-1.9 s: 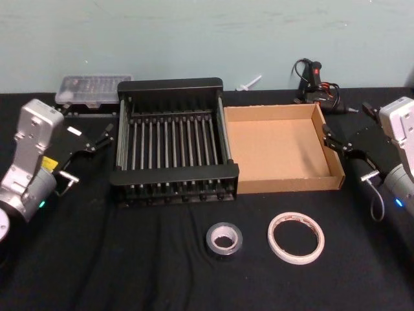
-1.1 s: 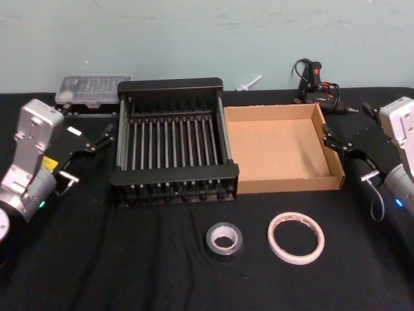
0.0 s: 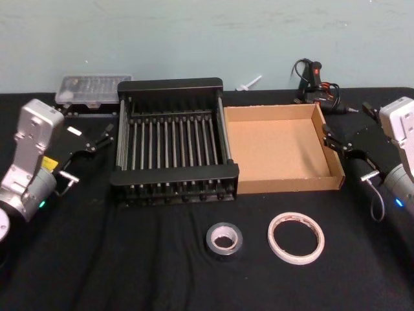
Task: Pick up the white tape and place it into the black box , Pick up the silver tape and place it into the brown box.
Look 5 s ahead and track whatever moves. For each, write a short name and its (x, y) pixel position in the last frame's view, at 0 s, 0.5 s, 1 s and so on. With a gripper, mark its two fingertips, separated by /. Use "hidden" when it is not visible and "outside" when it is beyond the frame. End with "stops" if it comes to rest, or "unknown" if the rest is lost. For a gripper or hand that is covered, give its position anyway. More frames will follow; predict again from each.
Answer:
robot's right gripper: (329, 125)/(366, 107) (328, 127)/(366, 109) (326, 149)/(364, 132) (318, 182)/(354, 164) (311, 209)/(345, 191) (307, 224)/(340, 206) (305, 230)/(338, 211) (302, 233)/(334, 214) (304, 231)/(332, 215) (312, 227)/(325, 219) (318, 224)/(322, 222)

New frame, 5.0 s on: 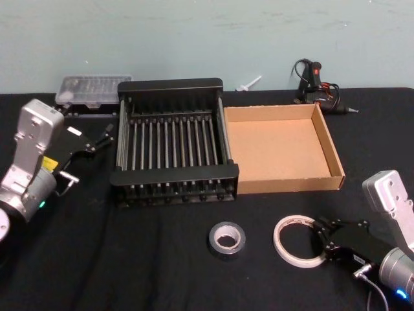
white tape roll: (301, 241) (302, 237) (295, 201) (288, 165) (281, 128) (240, 117) (205, 116) (193, 125) (198, 139) (199, 144) (198, 146)
robot's right gripper: (318, 224)/(322, 222) (320, 220)/(323, 218) (330, 191)/(334, 189) (333, 141)/(337, 139) (303, 111)/(306, 108) (257, 92)/(261, 89) (218, 96)/(221, 93) (205, 108)/(208, 105) (203, 108)/(209, 103) (195, 114)/(215, 96) (192, 117)/(221, 92)

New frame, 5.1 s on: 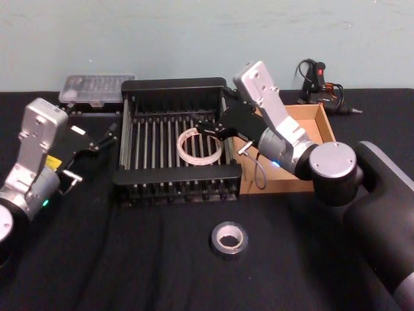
silver tape roll: (227, 240) (227, 240) (227, 240) (227, 240) (227, 240) (227, 240) (227, 240) (227, 240) (227, 240) (228, 236) (232, 233)
robot's right gripper: (194, 115)/(223, 91) (230, 108)/(262, 87) (275, 140)/(309, 120) (277, 189)/(309, 168) (250, 217)/(279, 193) (235, 221)/(262, 196) (225, 227)/(251, 201) (224, 233)/(250, 206) (224, 233)/(250, 206) (228, 228)/(244, 211) (235, 222)/(241, 216)

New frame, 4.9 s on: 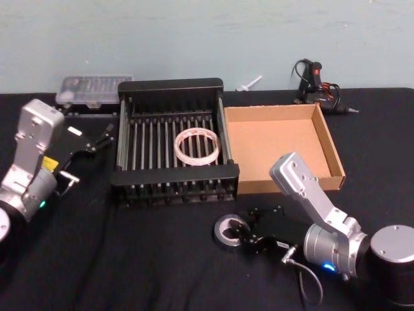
silver tape roll: (232, 233) (236, 233) (272, 224) (284, 187) (296, 150) (287, 122) (279, 125) (275, 134) (274, 138) stops
robot's right gripper: (235, 223)/(241, 216) (238, 220)/(243, 215) (277, 209)/(282, 205) (302, 182)/(307, 178) (304, 139)/(309, 136) (293, 109)/(299, 107) (283, 115)/(289, 113) (282, 117)/(287, 115) (275, 118)/(292, 112) (269, 121)/(299, 110) (272, 116)/(303, 105)

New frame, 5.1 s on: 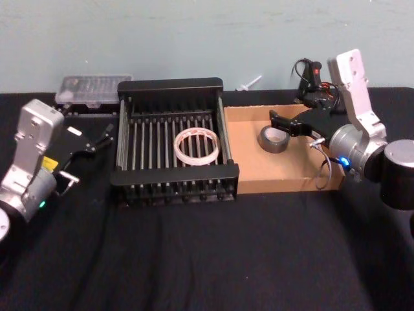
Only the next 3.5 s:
robot's right gripper: (276, 112)/(308, 101) (293, 108)/(330, 95) (294, 113)/(331, 99) stops

